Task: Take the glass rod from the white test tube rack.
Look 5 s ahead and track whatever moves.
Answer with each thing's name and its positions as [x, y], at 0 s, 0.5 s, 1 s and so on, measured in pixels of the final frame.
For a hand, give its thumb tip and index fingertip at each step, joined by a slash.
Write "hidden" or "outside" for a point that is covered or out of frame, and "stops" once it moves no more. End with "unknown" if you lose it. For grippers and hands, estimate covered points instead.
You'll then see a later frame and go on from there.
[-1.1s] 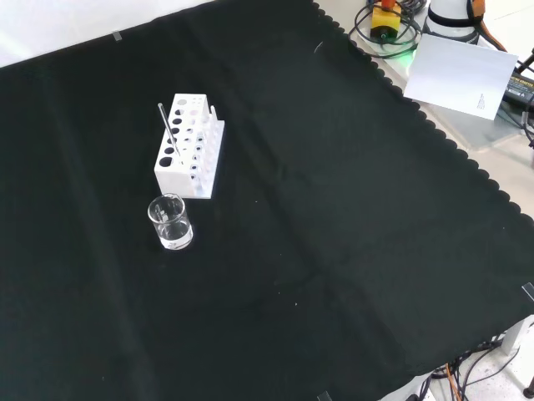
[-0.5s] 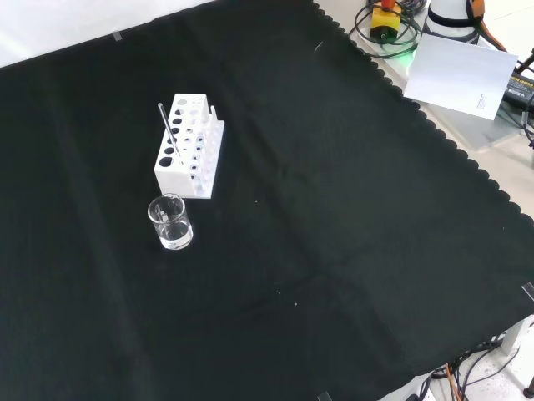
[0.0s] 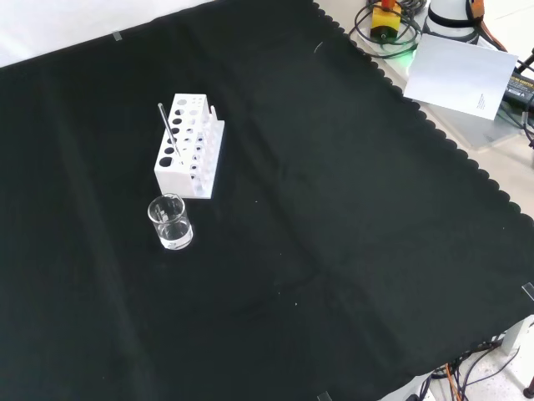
white and black robot hand: outside outside outside outside [192, 20]/[131, 6] [170, 48]/[116, 38] [163, 77]/[122, 72] [165, 92]/[129, 89] [170, 105]/[136, 103] [174, 114]/[146, 115] [173, 118]/[152, 120]

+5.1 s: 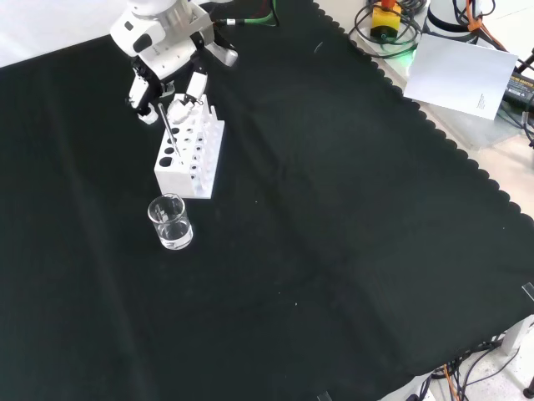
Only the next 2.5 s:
clear glass rod: [174, 141] [173, 141] [174, 136] [173, 127] [167, 103] [176, 91]
white and black robot hand: [173, 119]/[153, 120] [169, 115]/[156, 118] [171, 109]/[160, 111] [174, 98]/[164, 97] [181, 70]/[170, 65] [193, 58]/[182, 53]

